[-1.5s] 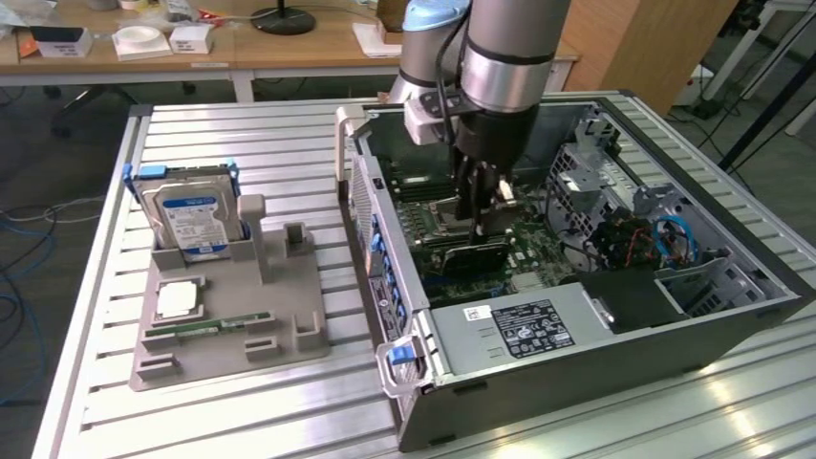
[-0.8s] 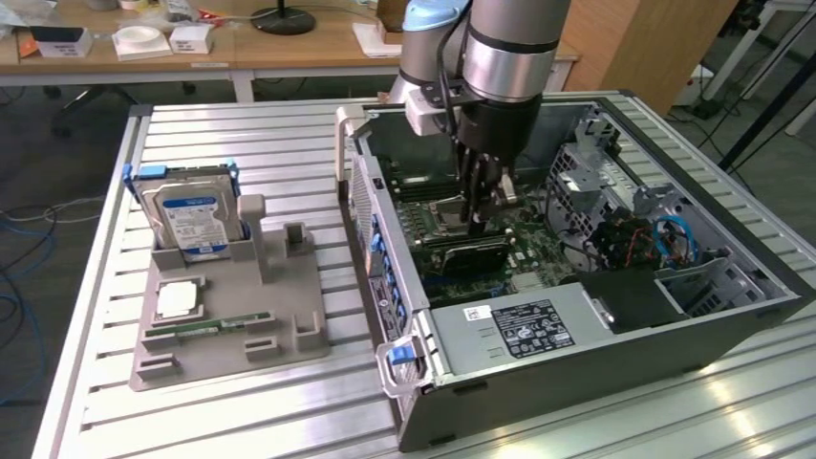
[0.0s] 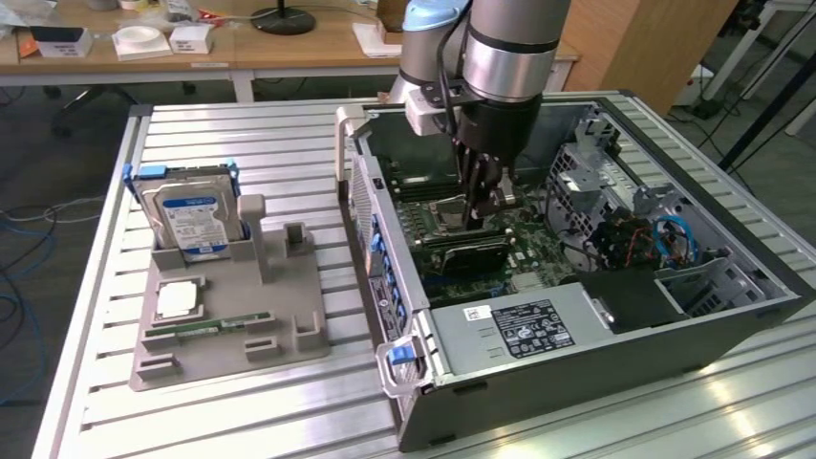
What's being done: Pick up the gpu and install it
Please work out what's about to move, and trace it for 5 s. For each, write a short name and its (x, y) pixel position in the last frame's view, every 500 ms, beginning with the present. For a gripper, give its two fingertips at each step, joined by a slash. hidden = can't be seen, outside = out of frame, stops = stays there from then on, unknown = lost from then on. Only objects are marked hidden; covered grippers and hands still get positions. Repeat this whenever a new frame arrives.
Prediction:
gripper: (471, 227)/(471, 227) (471, 227)/(471, 227) (471, 227)/(471, 227) (470, 230)/(470, 230) (468, 235)/(468, 235) (467, 240)/(467, 240) (465, 244)/(465, 245) (462, 247)/(462, 247) stops

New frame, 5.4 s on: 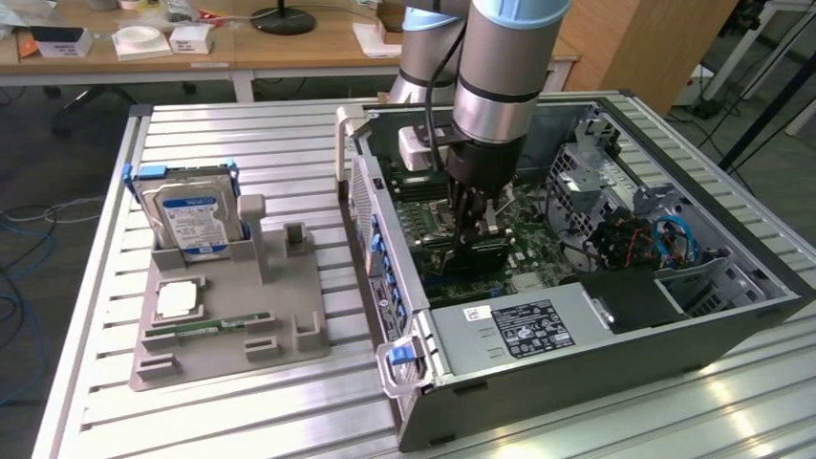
gripper: (460, 251)/(460, 251) (459, 250)/(459, 251) (458, 248)/(458, 249) (459, 244)/(459, 245) (456, 246)/(456, 246) (453, 240)/(454, 241) (451, 233)/(451, 234) (449, 233)/(449, 234) (442, 233)/(442, 234) (430, 234)/(431, 234) (421, 234)/(422, 235)

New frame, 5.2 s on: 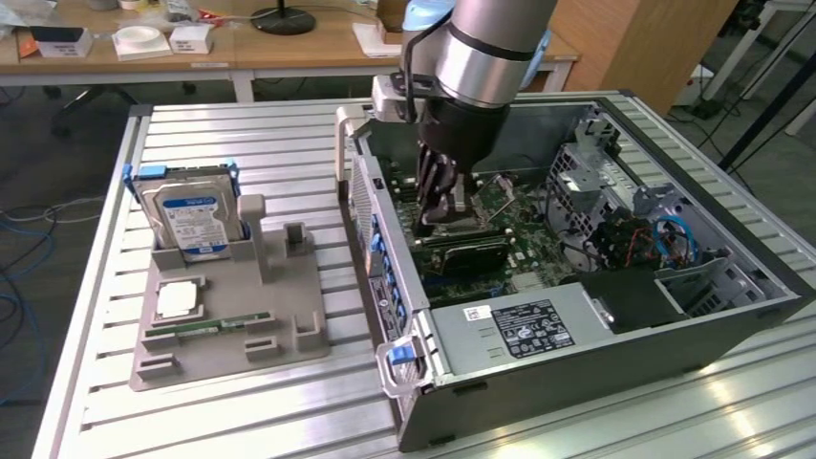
gripper: (420, 234)/(420, 234) (418, 234)/(418, 235) (415, 235)/(415, 235) (403, 238)/(403, 239) (402, 240)/(402, 240) (402, 233)/(402, 233) (401, 228)/(401, 228) (396, 227)/(396, 228) (397, 227)/(397, 228) (405, 226)/(405, 227) (403, 225)/(403, 225)

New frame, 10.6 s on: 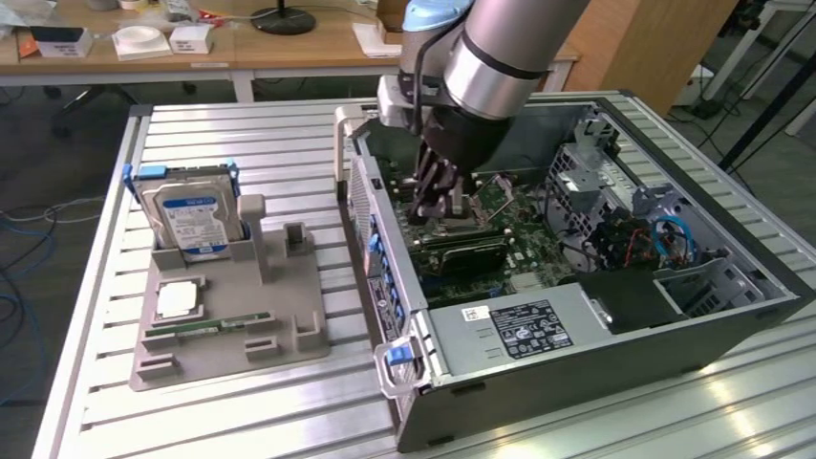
gripper: (415, 222)/(416, 223) (421, 219)/(421, 220) (424, 222)/(424, 223) (433, 223)/(433, 224) (445, 226)/(445, 227) (454, 229)/(455, 229) (464, 234)/(464, 234) (471, 243)/(471, 243) (472, 251)/(472, 251) stops

